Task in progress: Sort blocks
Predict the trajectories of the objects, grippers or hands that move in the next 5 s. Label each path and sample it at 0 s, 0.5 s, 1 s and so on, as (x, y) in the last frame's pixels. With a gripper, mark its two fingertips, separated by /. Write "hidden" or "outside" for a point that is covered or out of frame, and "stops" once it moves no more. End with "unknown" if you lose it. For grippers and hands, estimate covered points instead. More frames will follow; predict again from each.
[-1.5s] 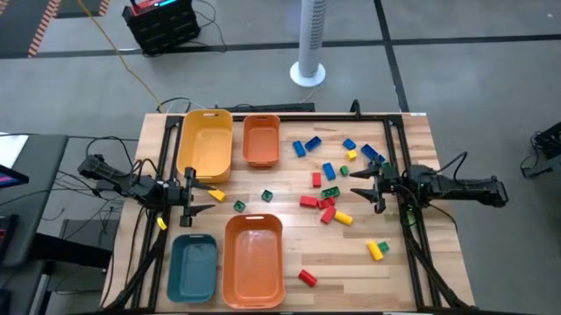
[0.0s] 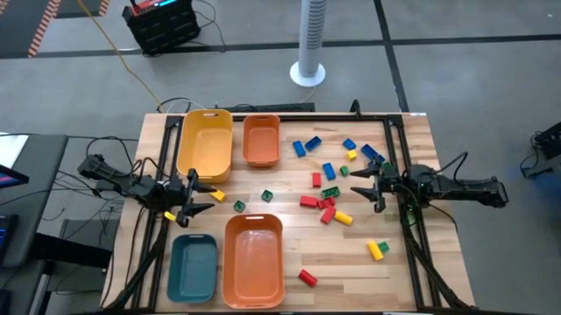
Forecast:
yellow rounded block: (343, 218) (343, 218) (343, 218) (343, 218) (343, 218) (343, 218) (343, 218) (343, 218) (344, 218) (349, 215) (306, 220)
robot's left gripper: (219, 193)/(217, 206) (219, 193)/(217, 206) (213, 172)/(216, 185) (213, 172)/(215, 183) (215, 178)/(215, 190) (212, 177)/(212, 190) stops
robot's right gripper: (350, 188)/(350, 174) (351, 188)/(350, 175) (350, 183)/(350, 172) (351, 183)/(350, 170) (345, 196)/(345, 182) (341, 222)/(346, 209) (344, 225)/(351, 212) (341, 224)/(347, 212) (337, 222)/(344, 211) (345, 218)/(349, 213) (299, 224)/(301, 216)

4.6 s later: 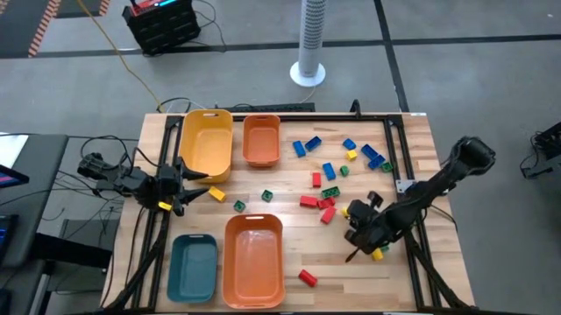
yellow rounded block: (350, 214) (296, 226) (260, 244) (251, 250) (253, 255) stops
robot's right gripper: (344, 215)/(348, 209) (290, 228)/(291, 221) (255, 257)/(253, 250) (254, 258)/(252, 249) (252, 262)/(249, 250) (254, 256)/(251, 241) (279, 237)/(280, 222) (297, 216)/(301, 202) (317, 209)/(322, 197) (305, 208)/(309, 196) (301, 206)/(304, 194)

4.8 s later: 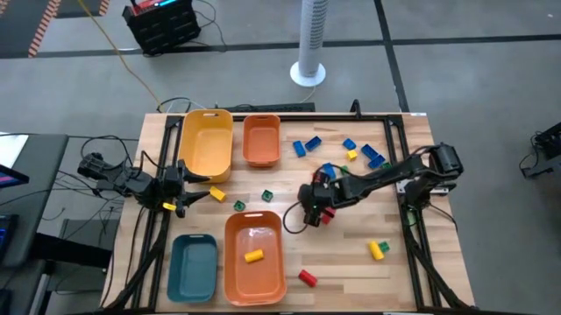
red rectangular block: hidden hidden hidden (286, 160) (277, 151) (266, 140) (266, 140) (261, 149) stops
robot's left gripper: (210, 179)/(211, 192) (210, 179)/(211, 192) (210, 179)/(211, 192) (210, 179)/(211, 192) (210, 179)/(211, 191) (210, 179)/(211, 191) (210, 179)/(211, 191) (210, 179)/(211, 191) (210, 179)/(211, 191) (209, 174)/(210, 186) (189, 144)/(195, 157)
robot's right gripper: (302, 205)/(305, 193) (302, 208)/(304, 197) (298, 201)/(300, 195) (281, 171)/(283, 165) (263, 141)/(265, 136) (259, 144)/(262, 138) (259, 145)/(262, 138) (266, 149)/(270, 139) (293, 162)/(298, 152) (305, 183)/(310, 172) (304, 150)/(309, 137)

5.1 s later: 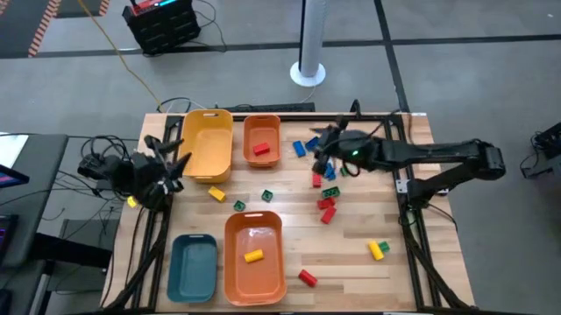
robot's left gripper: (184, 139)/(191, 152) (180, 133)/(184, 137) (176, 125)/(183, 130) (180, 124)/(187, 130) (213, 145)/(219, 151) (237, 154)/(243, 159) (239, 173)/(241, 183) (231, 183)/(225, 195) (229, 193)/(219, 201) (234, 192)/(225, 201) (246, 193)/(238, 201)
robot's right gripper: (305, 140)/(311, 128) (304, 135)/(309, 128) (309, 147)/(314, 140) (325, 154)/(332, 147) (336, 151)/(343, 145) (346, 154)/(353, 147) (344, 156)/(351, 150) (340, 154)/(346, 148) (336, 154)/(342, 149) (333, 155)/(339, 148) (332, 158)/(338, 152)

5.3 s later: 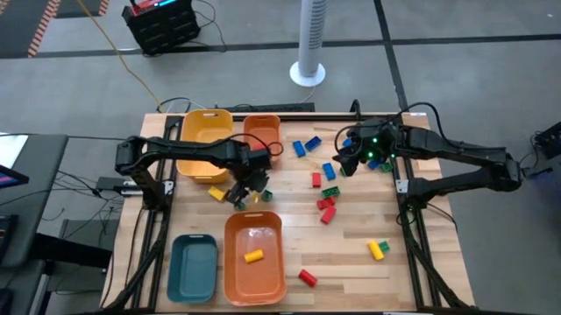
blue rectangular block: (329, 171) (329, 171) (329, 171) (329, 171) (329, 171) (329, 171) (329, 171) (328, 171) (323, 165) (315, 155) (306, 146)
robot's left gripper: (255, 184)/(249, 194) (268, 179)/(264, 190) (264, 152)/(266, 164) (261, 129)/(265, 141) (255, 126)/(260, 137) (256, 124)/(261, 135) (248, 124)/(253, 135) (245, 124)/(251, 134) (245, 124)/(251, 135) (245, 124)/(251, 135) (260, 143)/(262, 155)
robot's right gripper: (332, 158)/(338, 152) (326, 164)/(331, 156) (334, 215)/(336, 205) (335, 218)/(337, 206) (342, 179)/(351, 171) (328, 162)/(338, 157) (320, 164)/(331, 158) (320, 171)/(330, 165) (321, 172)/(331, 165) (321, 170)/(325, 166) (298, 134)/(300, 129)

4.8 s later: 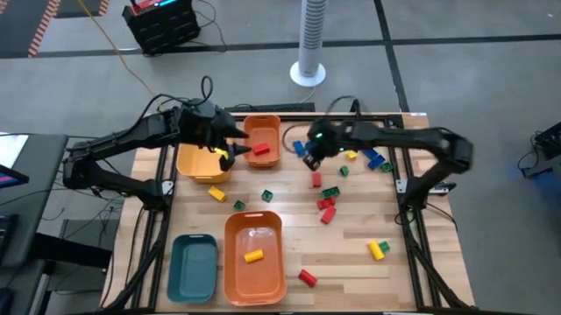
blue rectangular block: (310, 150) (300, 141) (289, 133) (275, 129) (257, 129) (244, 129) hidden hidden hidden hidden hidden
robot's left gripper: (250, 138)/(253, 149) (274, 133)/(277, 142) (292, 132)/(294, 149) (295, 128)/(297, 141) (293, 134)/(294, 141) (234, 135)/(238, 139) (214, 150)/(220, 153) (213, 157)/(217, 161) (209, 149)/(212, 154) (213, 143)/(214, 150) (213, 147)/(214, 154)
robot's right gripper: (308, 153)/(311, 149) (291, 128)/(292, 122) (284, 128)/(285, 123) (283, 134)/(284, 129) (284, 133)/(286, 122) (309, 127)/(312, 115) (307, 133)/(310, 120) (304, 135)/(307, 122) stops

